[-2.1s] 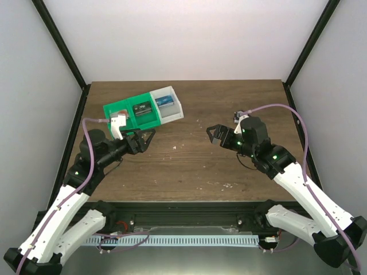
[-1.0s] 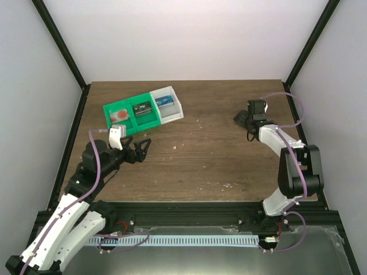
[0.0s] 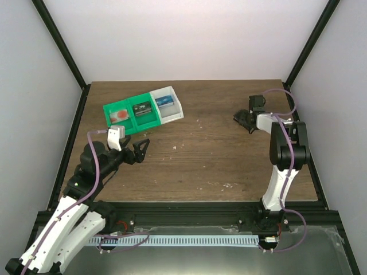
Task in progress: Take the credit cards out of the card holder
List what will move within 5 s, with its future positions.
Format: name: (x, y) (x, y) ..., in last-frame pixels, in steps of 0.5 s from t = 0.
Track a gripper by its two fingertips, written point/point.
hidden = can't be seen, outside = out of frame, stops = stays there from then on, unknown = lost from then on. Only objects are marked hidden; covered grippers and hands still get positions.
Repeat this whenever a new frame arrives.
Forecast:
black card holder: (244, 119) (227, 129) (198, 154) (188, 169) (188, 170) (184, 168) (178, 165) (178, 165) (178, 165) (179, 165) (176, 163)
robot's left gripper: (131, 135)/(149, 140) (131, 135)/(150, 140) (131, 136)/(150, 141) (136, 138)/(153, 141) (150, 147)/(161, 148) (154, 154)/(163, 153) (152, 158)/(161, 157) (149, 156)/(158, 154) (146, 155)/(155, 153) (147, 156)/(155, 154) (151, 158)/(158, 156)
robot's right gripper: (242, 118)/(250, 120) (226, 129)/(234, 130) (198, 155)/(205, 153) (188, 172)/(196, 168) (195, 177)/(203, 177) (192, 171)/(198, 171) (183, 160)/(190, 159) (184, 167)/(189, 167) (176, 165)/(181, 164) (179, 164)/(180, 164) (182, 159)/(183, 159)

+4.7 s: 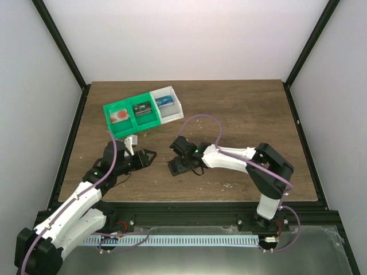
black card holder: (179, 166) (173, 160) (172, 156) (173, 156) (173, 159) (178, 169) (177, 175) (182, 177) (185, 178) stops
robot's left gripper: (149, 155)/(156, 153) (156, 160)/(164, 157) (163, 162)/(167, 156) (166, 159)/(168, 156) (167, 158)/(167, 158) (164, 165)/(166, 163) (161, 164)/(168, 159) (161, 168)/(167, 163) (165, 171)/(170, 167) stops
robot's right gripper: (181, 164)/(182, 163) (178, 154)/(179, 154) (176, 150)/(176, 150) (175, 150)/(175, 150) (179, 151)/(179, 151) (189, 161)/(189, 161) (188, 159)/(188, 159) (196, 158)/(196, 158) (205, 167)/(210, 168) (185, 161)/(190, 161) (184, 172)/(187, 172)

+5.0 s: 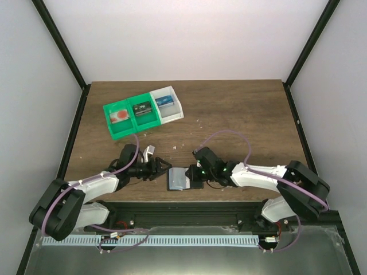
robot's left gripper: (166, 170)/(172, 166) (171, 171)/(176, 166) (172, 173)/(178, 168) (173, 175)/(179, 170) (176, 174)/(183, 169) (183, 175)/(190, 169) (194, 170)/(200, 165) (189, 165)/(196, 161) (178, 165)/(184, 161) (174, 168)/(179, 166) (173, 170)/(175, 170)
robot's right gripper: (186, 174)/(188, 174) (190, 179)/(191, 179) (189, 179)/(191, 179) (189, 179)/(191, 179) (189, 179)/(191, 179) (191, 179)/(193, 179) (198, 175)/(201, 175) (194, 175)/(197, 174) (183, 173)/(186, 172) (185, 176)/(188, 175) (187, 180)/(189, 180)

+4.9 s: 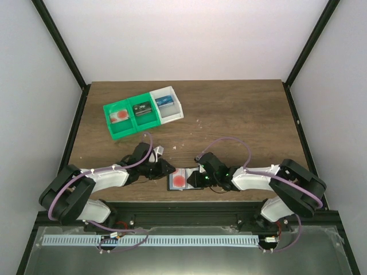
white card with red circles: (179, 178) (179, 178) (180, 178) (181, 179) (186, 178) (190, 178) (184, 179) (180, 180) (176, 170) (156, 147) (138, 130)
robot's left gripper: (173, 170)/(176, 169) (173, 174)/(173, 174) (173, 174)/(174, 174) (174, 174)/(174, 174) (174, 174)/(174, 174) (173, 169)/(179, 166) (175, 165)/(181, 166) (177, 171)/(177, 172) (176, 166)/(176, 166) (152, 139)/(152, 139) (118, 123)/(118, 123)
robot's right gripper: (188, 180)/(190, 180) (185, 179)/(187, 179) (185, 179)/(186, 179) (188, 180)/(188, 180) (191, 179)/(191, 179) (197, 178)/(197, 178) (191, 180)/(191, 180) (187, 177)/(187, 177) (186, 174)/(191, 170) (187, 166)/(198, 160) (190, 163)/(202, 158)

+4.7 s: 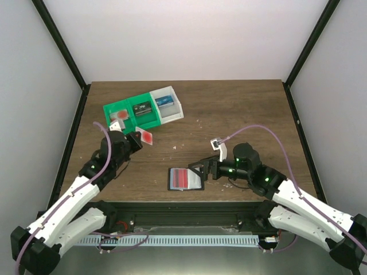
white card with red circles: (143, 135) (133, 126) (123, 117) (117, 111) (117, 111) (118, 111) (119, 115) stops
robot's left gripper: (139, 132)/(139, 132) (109, 116)/(109, 116) (109, 111)/(109, 111) (111, 107)/(111, 107) (112, 107)/(112, 107) (113, 105)/(113, 105) (113, 104)/(113, 104) (111, 102)/(114, 100) (112, 107)/(124, 96) (143, 139)/(153, 134) (162, 157)/(169, 155)
robot's right gripper: (189, 166)/(200, 161) (191, 162)/(203, 157) (190, 158)/(203, 153) (190, 157)/(204, 152) (189, 156)/(204, 152) (192, 153)/(207, 152) (195, 153)/(210, 151) (196, 154)/(212, 152) (194, 158)/(210, 160) (189, 164)/(202, 167) (187, 168)/(193, 170)

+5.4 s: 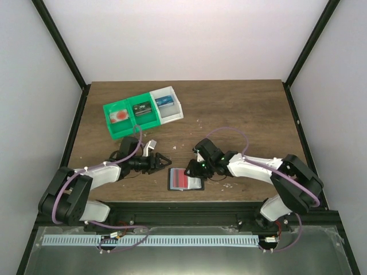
robot's left gripper: (166, 165)/(172, 162) (165, 169)/(171, 165) (170, 174)/(176, 169) (175, 174)/(182, 170) (176, 175)/(182, 171) (180, 171)/(182, 170) (179, 172)/(179, 172) (176, 172)/(176, 172) (175, 171)/(177, 170) (182, 169)/(185, 167) (189, 172)/(192, 170)
robot's right gripper: (185, 172)/(190, 173) (185, 174)/(189, 174) (185, 176)/(187, 176) (186, 178)/(186, 178) (186, 178)/(186, 178) (187, 178)/(189, 178) (194, 177)/(199, 178) (189, 179)/(192, 179) (188, 176)/(191, 177) (190, 172)/(194, 172) (193, 171)/(196, 171)

